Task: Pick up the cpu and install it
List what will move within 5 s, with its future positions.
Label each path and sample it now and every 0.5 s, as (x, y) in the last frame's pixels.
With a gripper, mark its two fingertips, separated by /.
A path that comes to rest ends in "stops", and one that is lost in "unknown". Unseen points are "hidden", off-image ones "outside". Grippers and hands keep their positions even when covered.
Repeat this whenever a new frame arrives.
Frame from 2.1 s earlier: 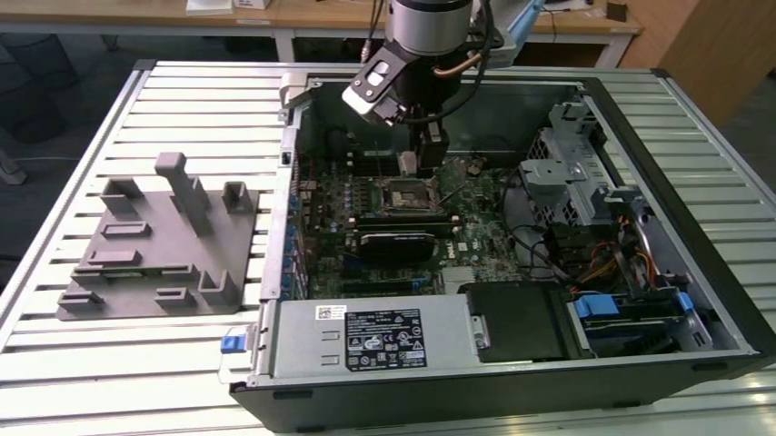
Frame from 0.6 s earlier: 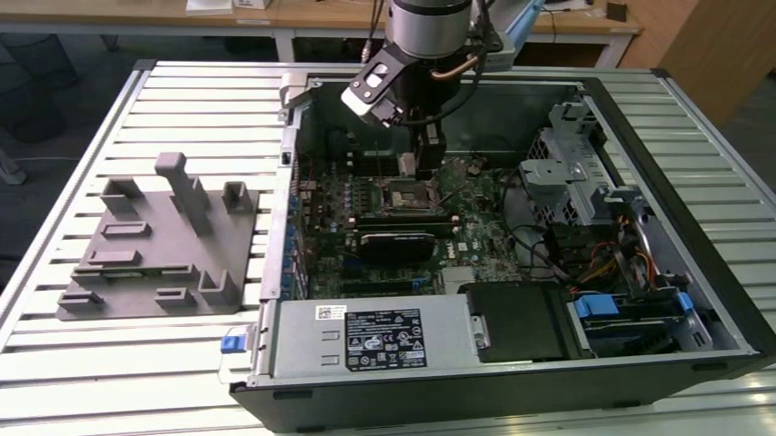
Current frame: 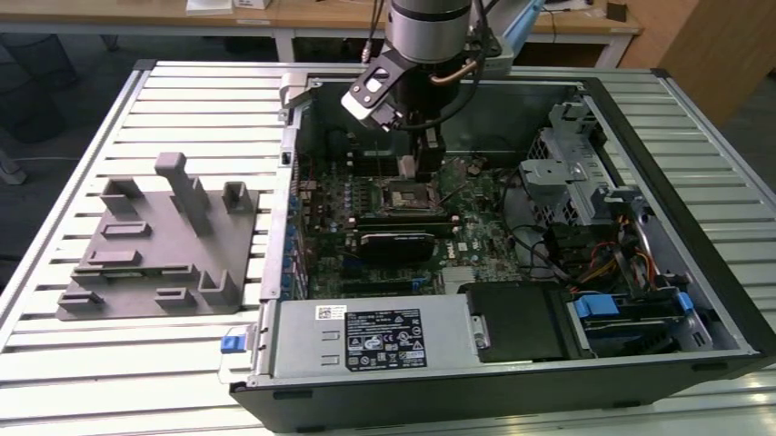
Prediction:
square silver CPU: (413, 166) (413, 167) (413, 169) (412, 173) (412, 177) (412, 180) (411, 184) (411, 187) stops
gripper: (421, 185)/(417, 162) (421, 186)/(417, 163) (420, 188)/(416, 166) (420, 192)/(415, 169) (419, 193)/(414, 171) (418, 195)/(413, 173) (416, 199)/(412, 177) (415, 203)/(411, 181) stops

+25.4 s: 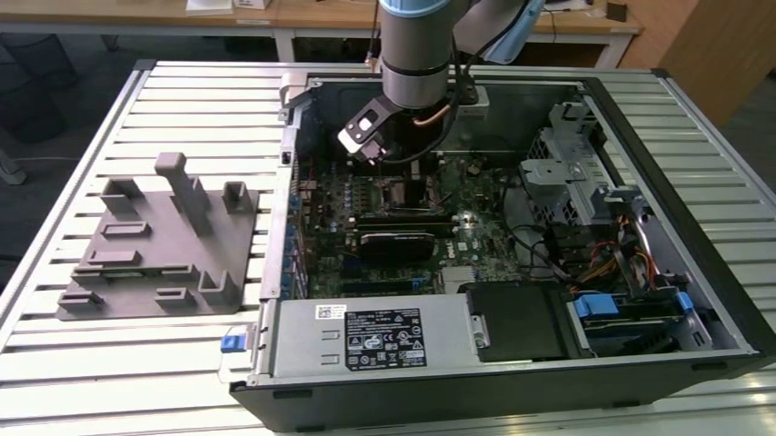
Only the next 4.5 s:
gripper: (411, 209)/(410, 189) (411, 210)/(410, 188) (411, 211)/(410, 186) (411, 209)/(410, 184) (412, 203)/(411, 184) (412, 197)/(411, 189) (411, 192)/(411, 191) stops

